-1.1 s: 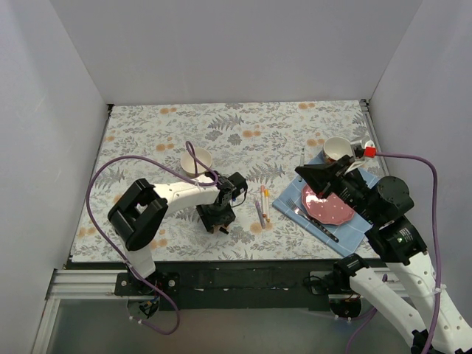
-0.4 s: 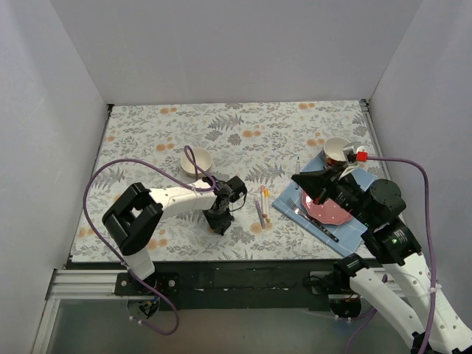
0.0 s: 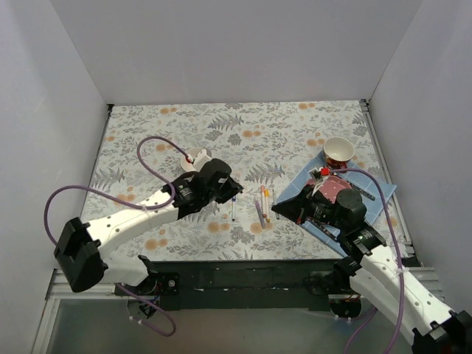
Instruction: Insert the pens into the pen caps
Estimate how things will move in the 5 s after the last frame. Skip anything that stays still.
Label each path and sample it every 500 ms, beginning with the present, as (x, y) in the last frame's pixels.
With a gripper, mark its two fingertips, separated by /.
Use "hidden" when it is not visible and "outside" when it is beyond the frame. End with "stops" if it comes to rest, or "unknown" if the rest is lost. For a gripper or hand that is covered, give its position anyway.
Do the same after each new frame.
white pen with black tip: (276, 204) (261, 207) (260, 204) (259, 201) stops
robot's left gripper: (238, 189)/(241, 188) (256, 171)/(258, 171) (254, 171)/(256, 171) (258, 178)/(260, 178) (255, 177)/(257, 176) (254, 177)/(256, 176) (256, 179)/(258, 179) (256, 179)/(258, 179) (255, 179)/(257, 179) (254, 180)/(256, 180) (254, 184)/(256, 184)
robot's right gripper: (273, 206)/(273, 206) (254, 206)/(254, 206) (255, 202)/(255, 202) (257, 200)/(257, 200) (257, 201)/(257, 201) stops

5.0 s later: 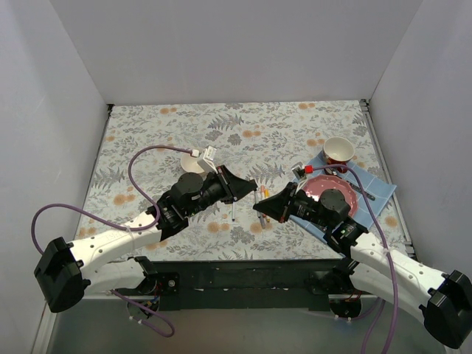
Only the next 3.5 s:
white pen with black tip: (257, 202) (255, 201) (252, 196) (250, 194) (253, 191) (243, 188) (224, 205) (220, 212)
black pen cap: (254, 184) (252, 183) (247, 179) (244, 179) (247, 176) (239, 173) (224, 194) (220, 201)
robot's left gripper: (254, 185)/(256, 184) (253, 186)/(255, 186) (249, 182)/(251, 182) (247, 183)/(248, 182) (250, 180)/(251, 179) (239, 171)/(242, 171) (221, 199)/(224, 199) (218, 178)/(244, 176)
robot's right gripper: (254, 204)/(254, 204) (254, 201)/(254, 201) (251, 195)/(251, 195) (250, 194)/(250, 194) (252, 190)/(252, 190) (266, 194)/(273, 188) (266, 197)/(278, 190) (276, 183)/(294, 179)

